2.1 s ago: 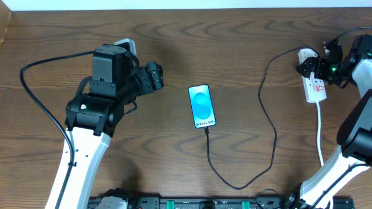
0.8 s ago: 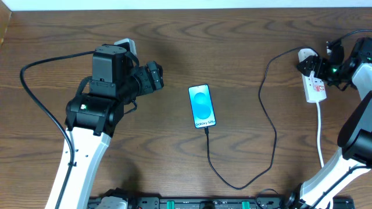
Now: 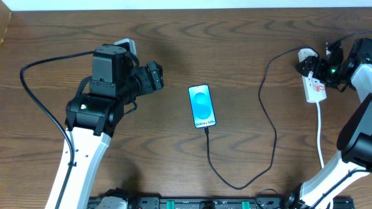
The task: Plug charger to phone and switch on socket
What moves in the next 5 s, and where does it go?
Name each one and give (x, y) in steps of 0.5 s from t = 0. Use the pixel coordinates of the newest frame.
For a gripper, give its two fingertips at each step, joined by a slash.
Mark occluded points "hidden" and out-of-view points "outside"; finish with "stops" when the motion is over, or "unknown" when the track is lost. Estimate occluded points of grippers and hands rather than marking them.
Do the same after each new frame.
robot's left gripper: (134, 76)/(160, 69) (134, 76)/(160, 69) (134, 76)/(160, 69) (134, 76)/(160, 69) (134, 82)/(160, 75) (127, 97)/(153, 91) (121, 94)/(146, 91) (114, 104)/(139, 101) (106, 111)/(130, 108) (99, 119)/(122, 111) (103, 120)/(130, 116)
robot's right gripper: (297, 67)/(317, 75) (334, 44)/(364, 51) (339, 43)/(371, 49) stops

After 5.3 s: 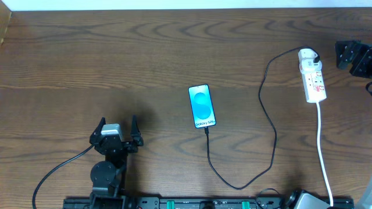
robot's right gripper: (339, 43)/(371, 49) (339, 43)/(371, 49) (339, 43)/(371, 49) (339, 43)/(371, 49) (339, 43)/(371, 49) (342, 50)/outside (312, 66)/(346, 68) (288, 82)/(321, 79) (284, 99)/(318, 97) (282, 113)/(314, 112) (280, 117)/(313, 116)

